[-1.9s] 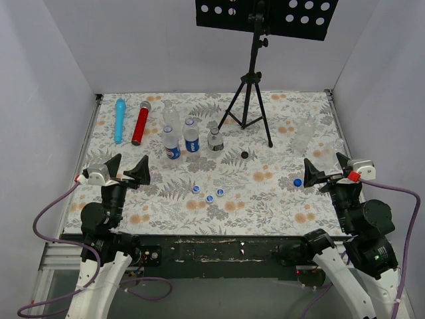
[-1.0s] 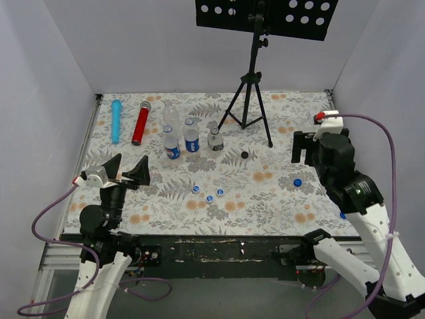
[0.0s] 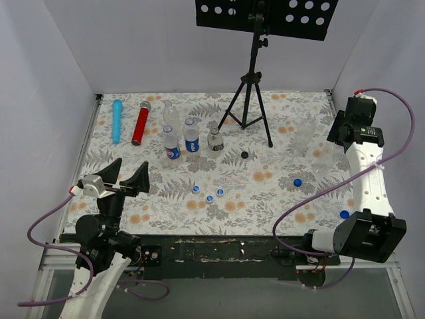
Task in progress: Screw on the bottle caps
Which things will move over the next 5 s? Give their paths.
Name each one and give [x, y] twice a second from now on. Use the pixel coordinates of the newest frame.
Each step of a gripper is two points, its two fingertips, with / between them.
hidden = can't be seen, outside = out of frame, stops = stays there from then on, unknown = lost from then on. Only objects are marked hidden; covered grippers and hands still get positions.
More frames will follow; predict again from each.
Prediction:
clear plastic bottle: [327, 159] [324, 159] [279, 157] [226, 185] [198, 200] [193, 198] [189, 195] [179, 178] [151, 164] stops
robot's left gripper: [121, 158]/[146, 160] [127, 157]/[152, 162] [171, 155]/[189, 172] [194, 166]/[201, 192] [199, 178]/[200, 205] [201, 182]/[202, 204] [200, 184]/[202, 200] [184, 167]/[193, 178] [148, 156]/[163, 163] stops
robot's right gripper: [336, 138]/[351, 143] [334, 141]/[340, 143] [291, 138]/[298, 137] [231, 177]/[234, 172] [210, 188]/[211, 182] [205, 187]/[206, 180] [205, 186]/[206, 180] [212, 178]/[219, 163] [219, 190]/[228, 178] [218, 196]/[224, 187] [217, 195]/[222, 189]

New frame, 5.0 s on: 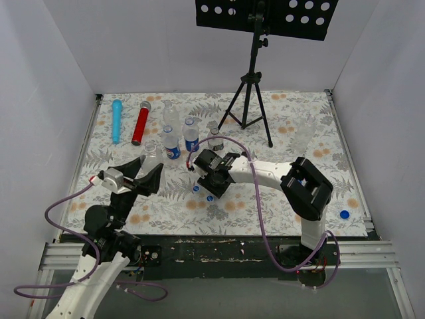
clear plastic bottle: [151, 164] [163, 170] [177, 177] [187, 190] [191, 196] [191, 196] [191, 197] [192, 194] [195, 184] [197, 177] [200, 174]
blue and white bottle cap: hidden hidden hidden [225, 178] [215, 183] [210, 186] [212, 183] [214, 180] [213, 173] hidden hidden
robot's left gripper: [146, 155]/[161, 162] [156, 158]/[170, 166] [178, 168]/[188, 181] [194, 184]/[198, 199] [196, 189]/[198, 205] [197, 189]/[199, 205] [202, 189]/[201, 203] [204, 186]/[201, 200] [201, 177]/[203, 192] [200, 173]/[207, 186] [204, 163]/[211, 177]
robot's right gripper: [217, 195]/[221, 189] [218, 194]/[222, 189] [225, 183]/[229, 177] [224, 182]/[226, 175] [213, 188]/[213, 181] [210, 190]/[209, 183] [212, 188]/[211, 180] [213, 186]/[211, 178] [211, 178]/[210, 170] [211, 171]/[215, 166] [206, 164]/[222, 152]

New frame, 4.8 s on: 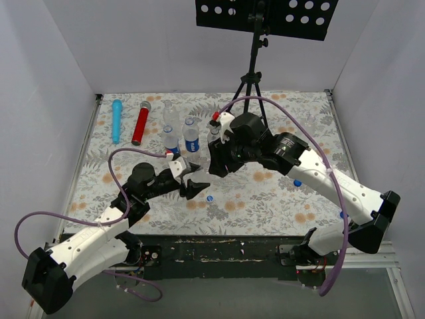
clear plastic bottle: [198, 173] [204, 175] [210, 183] [210, 183] [208, 183] [198, 171] [197, 164] [201, 169] [202, 176] [201, 179] [200, 175]
blue and white bottle cap: hidden [218, 158] [219, 165] [219, 165] [217, 165] [209, 158] [205, 149] [212, 157] [215, 164] [215, 166] [212, 162]
robot's left gripper: [203, 169]/[210, 183] [209, 164]/[214, 177] [214, 172]/[214, 186] [214, 173]/[214, 187] [213, 172]/[213, 187] [201, 165]/[207, 178] [196, 157]/[205, 169] [204, 164]/[210, 177] [209, 171]/[212, 186] stops
robot's right gripper: [209, 171]/[220, 163] [218, 154]/[229, 135] [223, 169]/[221, 151] [221, 173]/[217, 158] [217, 168]/[215, 161] [208, 160]/[212, 155] [213, 157]/[226, 143] [218, 167]/[225, 146] [219, 174]/[217, 155] [215, 173]/[213, 162] [214, 174]/[213, 165]

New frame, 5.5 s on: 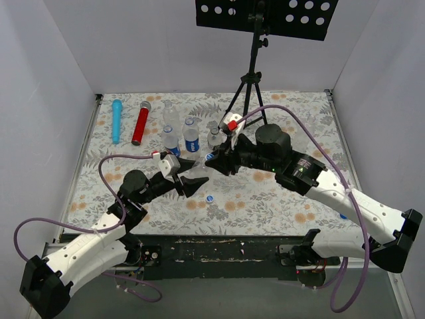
clear plastic bottle: [198, 171] [204, 181] [210, 192] [209, 192] [209, 192] [204, 183] [199, 172] [199, 167] [204, 184] [203, 184] [199, 178]
blue and white bottle cap: [209, 158] [216, 166] [224, 175] [224, 178] [223, 178] [219, 171] [211, 161] [210, 153] [217, 168] [216, 170] [212, 165]
robot's left gripper: [199, 162]/[208, 176] [201, 160]/[210, 172] [217, 181]/[217, 195] [217, 183]/[216, 197] [217, 182]/[216, 197] [214, 178]/[215, 192] [198, 164]/[207, 177] [195, 154]/[205, 166] [212, 175]/[213, 189] [213, 182]/[211, 196] [212, 180]/[211, 194]
robot's right gripper: [205, 163]/[209, 156] [210, 162]/[219, 143] [225, 179]/[222, 159] [224, 185]/[219, 168] [223, 185]/[218, 172] [219, 178]/[217, 170] [206, 162]/[211, 157] [211, 163]/[221, 150] [223, 180]/[223, 159] [220, 187]/[216, 170] [216, 179]/[215, 174]

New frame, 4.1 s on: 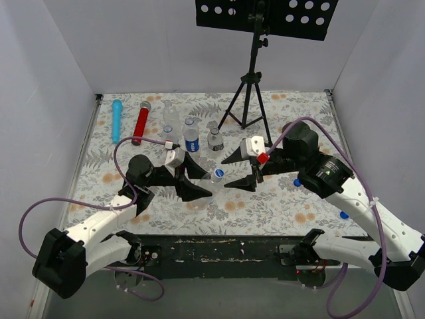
clear plastic bottle: [206, 189] [202, 183] [198, 176] [197, 172] [201, 175] [208, 190] [208, 193] [208, 193] [203, 183] [199, 173] [209, 181]
blue and white bottle cap: [218, 173] [215, 169] [211, 164] [207, 163] [215, 166] [219, 176] [219, 180] [219, 181] [214, 171] [208, 160] [213, 164]
robot's left gripper: [213, 178]/[212, 192] [213, 182]/[211, 196] [210, 175]/[211, 190] [196, 168]/[205, 180] [205, 164]/[212, 178] [216, 180]/[216, 195] [217, 184]/[215, 199] [217, 186]/[215, 200] [205, 166]/[212, 180] [197, 165]/[209, 176] [211, 165]/[215, 177]
robot's right gripper: [224, 184]/[222, 163] [219, 186]/[215, 172] [215, 176]/[214, 170] [205, 167]/[209, 163] [213, 169]/[219, 155] [223, 186]/[221, 168] [220, 188]/[217, 175] [217, 185]/[215, 180] [208, 167]/[210, 161] [205, 163]/[209, 159] [216, 169]/[221, 151]

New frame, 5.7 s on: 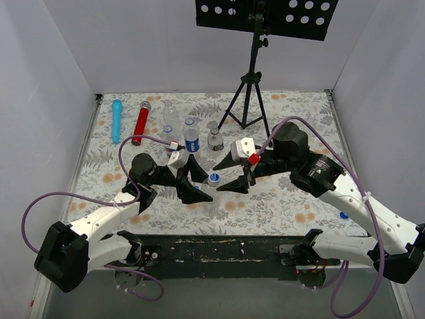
clear plastic bottle: [211, 193] [209, 195] [209, 189] [205, 179] [202, 172] [202, 172] [202, 172] [202, 172] [216, 168] [279, 154] [317, 150]
blue and white bottle cap: [214, 177] [213, 179] [211, 172] [210, 162] [209, 156] [207, 154] [207, 155] [208, 155] [209, 154] hidden hidden
robot's left gripper: [216, 184]/[213, 198] [215, 185]/[212, 199] [213, 177]/[214, 191] [206, 167]/[213, 179] [203, 161]/[212, 173] [202, 162]/[211, 173] [202, 164]/[211, 175] [202, 161]/[211, 173] [203, 161]/[214, 176] [186, 147]/[205, 160] [168, 139]/[190, 147]
robot's right gripper: [216, 188]/[213, 169] [211, 186]/[208, 174] [209, 176]/[208, 168] [206, 165]/[211, 157] [202, 166]/[212, 151] [200, 161]/[208, 151] [199, 158]/[207, 150] [203, 161]/[212, 152] [207, 159]/[212, 154] [272, 139]/[280, 137] [339, 132]/[347, 135]

